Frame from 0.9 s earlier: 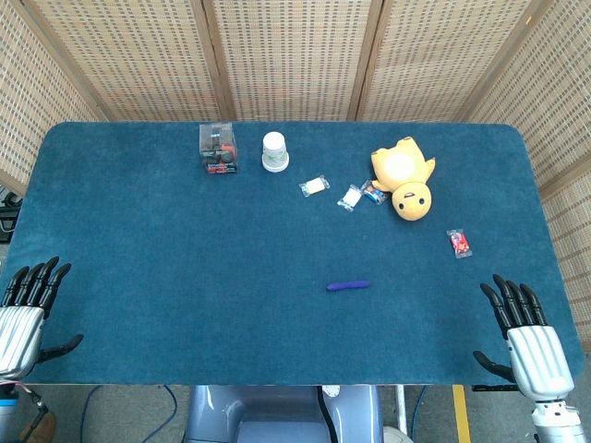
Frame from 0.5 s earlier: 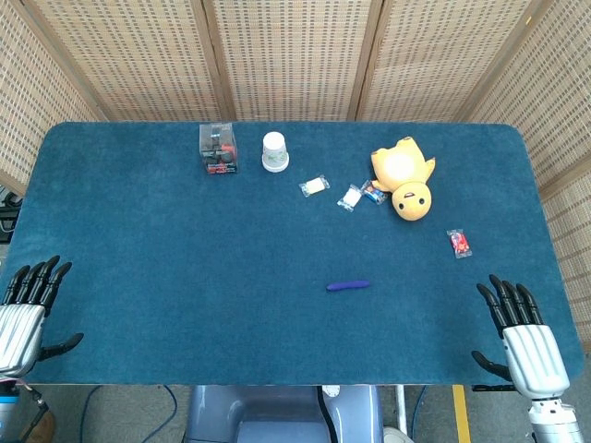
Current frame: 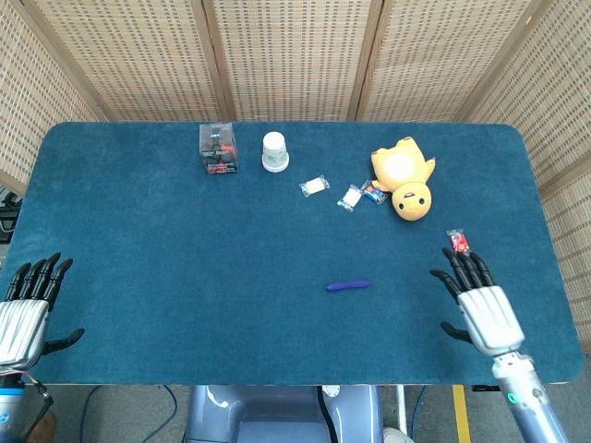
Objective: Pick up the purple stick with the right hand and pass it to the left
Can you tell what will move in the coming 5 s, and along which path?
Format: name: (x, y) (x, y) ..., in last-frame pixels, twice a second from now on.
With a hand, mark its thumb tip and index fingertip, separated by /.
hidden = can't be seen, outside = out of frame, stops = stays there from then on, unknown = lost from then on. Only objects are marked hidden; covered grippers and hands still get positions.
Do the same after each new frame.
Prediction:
purple stick: (348, 285) (348, 285) (348, 285) (348, 285) (348, 286) (347, 288) (336, 283) (306, 269) (282, 261) stops
left robot hand: (84, 330)/(72, 259) (87, 325)/(76, 256) (89, 325)/(80, 256) (91, 325)/(82, 257) (92, 326)/(84, 257) (94, 327)/(86, 258) (97, 319)/(94, 251) (113, 290)/(120, 222) (182, 268)/(196, 228) (230, 274)/(245, 247) (257, 274)/(269, 255)
right robot hand: (441, 323)/(431, 271) (378, 298)/(370, 272) (366, 295)/(360, 274) (354, 294)/(349, 277) (351, 293)/(348, 280) (349, 292)/(347, 282) (339, 288)/(337, 278) (309, 273)/(309, 263) (285, 265)/(285, 256) stops

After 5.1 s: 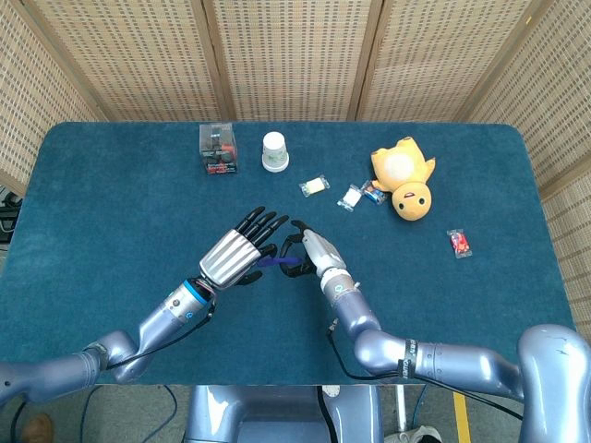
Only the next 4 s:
left robot hand: (261, 273)/(273, 256) (265, 270)/(275, 253) (268, 271)/(277, 254) (272, 271)/(279, 256) (275, 270)/(281, 259) (276, 266)/(279, 260) (274, 263)/(275, 256) (267, 254)/(268, 248) (251, 236)/(252, 230)
right robot hand: (282, 266)/(282, 257) (284, 267)/(284, 257) (284, 268)/(284, 259) (283, 270)/(283, 261) (282, 271)/(282, 262) (283, 271)/(284, 262) (286, 270)/(288, 261) (298, 271)/(300, 263) (312, 274)/(313, 266)

